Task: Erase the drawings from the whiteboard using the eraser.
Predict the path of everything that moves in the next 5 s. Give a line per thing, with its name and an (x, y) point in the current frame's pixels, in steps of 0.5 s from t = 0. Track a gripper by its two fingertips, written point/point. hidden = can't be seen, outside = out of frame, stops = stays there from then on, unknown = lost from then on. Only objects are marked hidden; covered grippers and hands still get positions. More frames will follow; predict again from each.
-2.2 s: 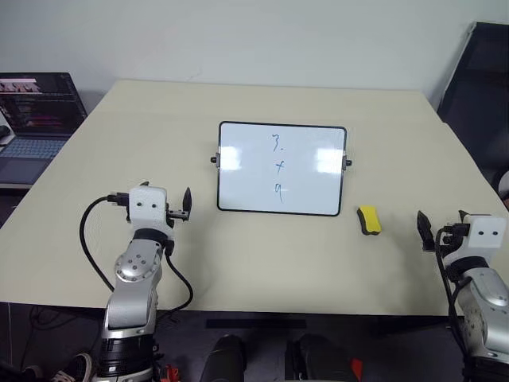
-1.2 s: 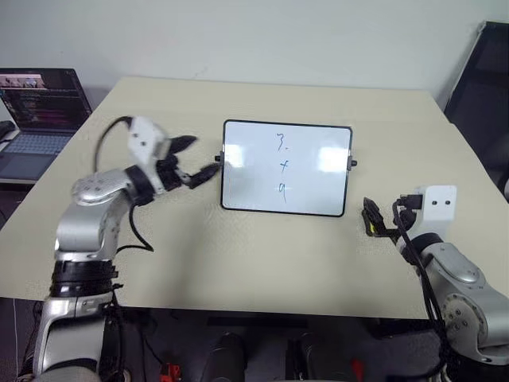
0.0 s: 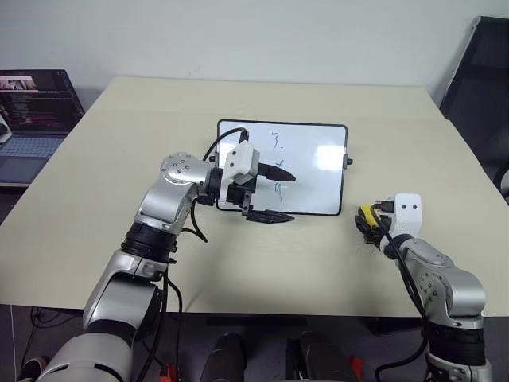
yellow and black eraser: (369, 220) (365, 214) (340, 183) (292, 137) (277, 134) (291, 140) (293, 143) (295, 146) (310, 161) (322, 175) (318, 177)
left gripper: (296, 179)/(295, 218) (280, 174)/(286, 211) (241, 153)/(262, 181) (226, 146)/(252, 172) (225, 147)/(252, 173) (226, 150)/(251, 175) (227, 151)/(253, 176) (229, 153)/(254, 177) (224, 157)/(249, 180) (217, 162)/(243, 183) (213, 170)/(238, 191)
right gripper: (355, 216)/(379, 206) (351, 206)/(370, 203) (324, 181)/(343, 177) (279, 139)/(295, 131) (269, 139)/(283, 128) (281, 144)/(297, 134) (283, 148)/(299, 137) (285, 151)/(301, 140) (297, 162)/(314, 154) (305, 173)/(325, 169) (302, 175)/(321, 170)

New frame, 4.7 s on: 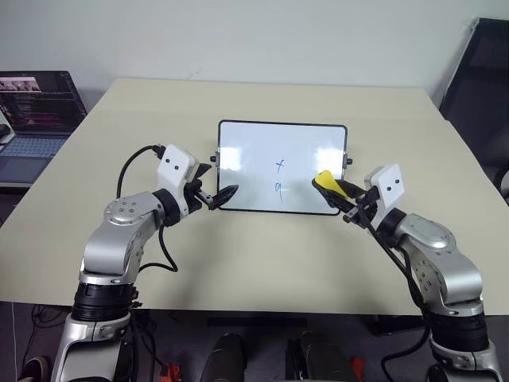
yellow and black eraser: (329, 185) (311, 171) (292, 157) (285, 175) (289, 177) (293, 160) (297, 172) (311, 176) (312, 189) (305, 187) (287, 195)
left gripper: (212, 166)/(239, 185) (214, 172)/(238, 194) (216, 179)/(238, 203) (220, 179)/(242, 205) (225, 181)/(247, 205) (228, 181)/(251, 205) (227, 181)/(248, 205) (217, 187)/(240, 209) (217, 192)/(239, 216) (218, 197)/(239, 223) (223, 197)/(243, 224)
right gripper: (312, 181)/(332, 178) (295, 170)/(314, 164) (279, 158)/(297, 150) (275, 180)/(290, 169) (279, 183)/(294, 171) (285, 165)/(300, 154) (286, 175)/(302, 165) (292, 174)/(313, 169) (294, 187)/(314, 182) (289, 186)/(308, 178) (278, 201)/(293, 188)

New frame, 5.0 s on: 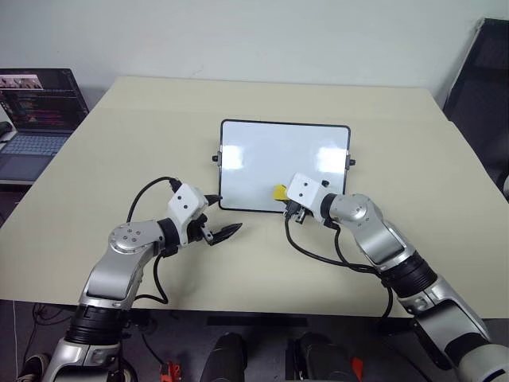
yellow and black eraser: (287, 195) (285, 187) (292, 193) (293, 185) (293, 182) (291, 190) (353, 196) (375, 208) (375, 213) stops
left gripper: (223, 197)/(243, 224) (224, 197)/(245, 224) (227, 200)/(247, 226) (227, 201)/(247, 227) (227, 202)/(247, 228) (228, 202)/(247, 229) (263, 192)/(277, 225) (302, 194)/(307, 233) (310, 198)/(313, 237) (291, 195)/(300, 230) (245, 178)/(272, 195)
right gripper: (278, 201)/(293, 188) (276, 193)/(291, 180) (283, 199)/(297, 186) (284, 191)/(298, 177) (285, 189)/(298, 175) (282, 196)/(296, 183) (339, 194)/(358, 191) (363, 202)/(381, 200) (363, 204)/(383, 201) (354, 203)/(386, 195) (341, 199)/(378, 190)

